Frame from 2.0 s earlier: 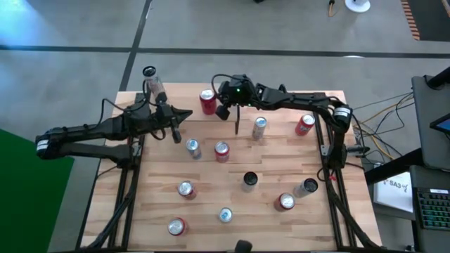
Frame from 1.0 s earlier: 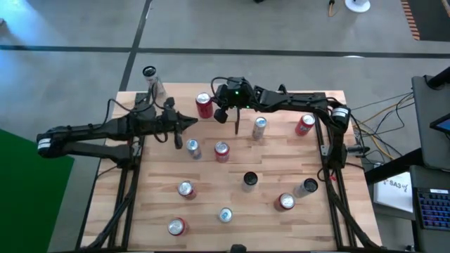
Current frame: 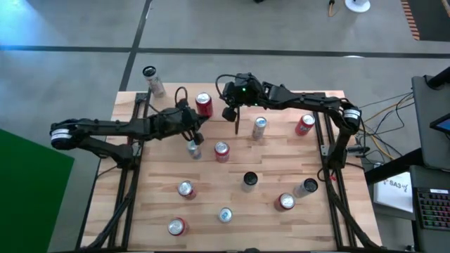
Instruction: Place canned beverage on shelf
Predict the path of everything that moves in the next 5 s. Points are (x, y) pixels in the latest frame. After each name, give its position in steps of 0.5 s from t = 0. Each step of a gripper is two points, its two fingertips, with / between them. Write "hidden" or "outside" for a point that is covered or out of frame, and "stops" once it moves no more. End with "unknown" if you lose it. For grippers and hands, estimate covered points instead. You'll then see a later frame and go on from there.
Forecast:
red soda can: (205, 105) (203, 102) (202, 100) (202, 100) (202, 100) (202, 99) (202, 98) (202, 97) (202, 95) stops
robot's left gripper: (209, 117)/(209, 117) (206, 109)/(206, 109) (204, 110)/(204, 110) (197, 110)/(197, 110) (190, 109)/(190, 109) (189, 110)/(189, 110) (189, 110)/(189, 110) (190, 110)/(190, 111) (193, 110)/(193, 110) (195, 112)/(195, 112) (201, 113)/(201, 113)
robot's right gripper: (220, 97)/(220, 97) (220, 98)/(220, 98) (218, 100)/(218, 100) (209, 106)/(209, 106) (203, 106)/(203, 106) (202, 101)/(202, 101) (203, 99)/(203, 99) (201, 102)/(201, 102) (202, 99)/(202, 99) (204, 101)/(204, 101) (214, 96)/(214, 96)

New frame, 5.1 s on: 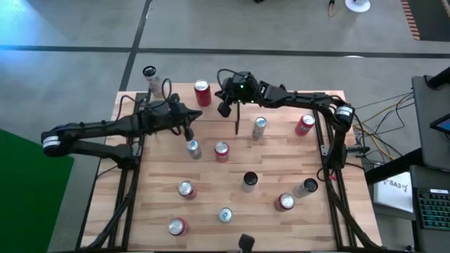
robot's left gripper: (202, 112)/(202, 112) (205, 106)/(205, 106) (204, 102)/(204, 102) (203, 100)/(203, 100) (199, 101)/(199, 101) (191, 101)/(191, 101) (186, 103)/(186, 103) (185, 103)/(185, 103) (187, 106)/(187, 106) (191, 104)/(191, 104) (196, 103)/(196, 103)
robot's right gripper: (215, 93)/(215, 93) (216, 91)/(216, 91) (216, 91)/(216, 91) (215, 93)/(215, 93) (208, 98)/(208, 98) (208, 99)/(208, 99) (215, 81)/(215, 81) (205, 82)/(205, 82) (205, 83)/(205, 83) (209, 85)/(209, 85) (211, 88)/(211, 88)

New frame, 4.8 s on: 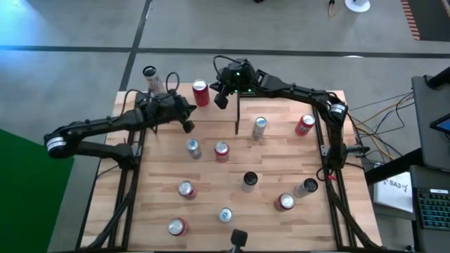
red soda can: (200, 93) (203, 91) (205, 90) (208, 89) (210, 88) (210, 88) (212, 87) (214, 86) (214, 86) (215, 86) (218, 86)
robot's left gripper: (196, 106)/(196, 106) (197, 99)/(197, 99) (200, 98)/(200, 98) (200, 94)/(200, 94) (204, 95)/(204, 95) (200, 87)/(200, 87) (204, 87)/(204, 87) (204, 86)/(204, 86) (202, 85)/(202, 85) (206, 88)/(206, 88) (210, 88)/(210, 88)
robot's right gripper: (210, 86)/(210, 86) (212, 89)/(212, 89) (215, 92)/(215, 92) (225, 90)/(225, 90) (224, 83)/(224, 83) (226, 79)/(226, 79) (226, 80)/(226, 80) (225, 76)/(225, 76) (225, 69)/(225, 69) stops

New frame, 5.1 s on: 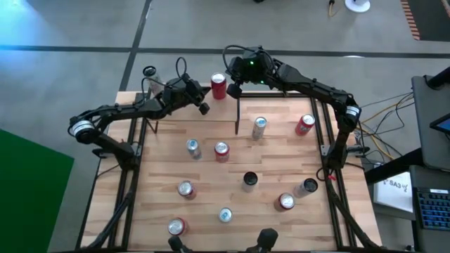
robot's left gripper: (211, 88)/(211, 88) (212, 88)/(212, 88) (212, 86)/(212, 86) (214, 87)/(214, 87) (215, 87)/(215, 87) (218, 87)/(218, 87) (216, 87)/(216, 87) (221, 96)/(221, 96) (224, 94)/(224, 94) (223, 93)/(223, 93) (211, 97)/(211, 97)
robot's right gripper: (226, 72)/(226, 72) (226, 72)/(226, 72) (227, 74)/(227, 74) (227, 74)/(227, 74) (227, 74)/(227, 74) (227, 74)/(227, 74) (228, 75)/(228, 75) (228, 75)/(228, 75) (228, 75)/(228, 75) (229, 77)/(229, 76) (224, 87)/(224, 87)

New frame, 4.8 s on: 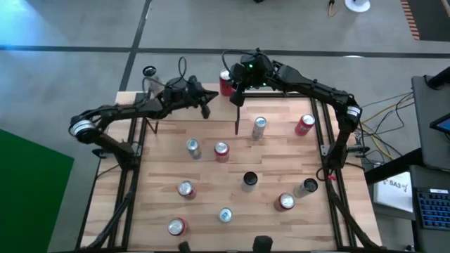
robot's left gripper: (218, 94)/(218, 94) (203, 104)/(203, 104) (197, 109)/(197, 109) (202, 107)/(202, 107) (215, 103)/(215, 103) (228, 98)/(228, 98) (227, 93)/(227, 93) (226, 91)/(226, 91) (225, 92)/(225, 92) (214, 106)/(214, 106) (200, 125)/(200, 125)
robot's right gripper: (226, 83)/(226, 83) (218, 100)/(218, 100) (221, 109)/(221, 109) (232, 95)/(232, 95) (234, 92)/(234, 92) (235, 92)/(235, 92) (235, 94)/(235, 94) (235, 94)/(235, 94) (235, 94)/(235, 94) (236, 100)/(236, 100) (241, 115)/(241, 115)

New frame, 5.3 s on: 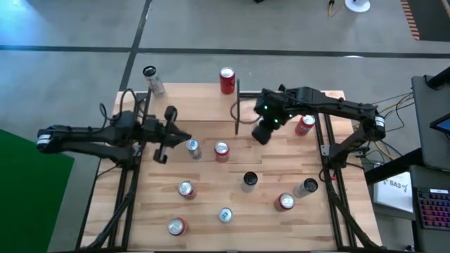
robot's left gripper: (191, 137)/(191, 137) (193, 144)/(193, 144) (191, 132)/(191, 132) (194, 134)/(194, 134) (197, 137)/(197, 137) (200, 126)/(200, 126) (192, 121)/(192, 121) stops
robot's right gripper: (259, 131)/(259, 131) (275, 142)/(275, 142) (270, 132)/(270, 132) (270, 123)/(270, 123) (271, 118)/(271, 118) (267, 123)/(267, 112) (260, 125)/(261, 109) (262, 129)/(259, 114) (260, 130)/(258, 115) (260, 132)/(257, 119) (260, 129)/(258, 120)

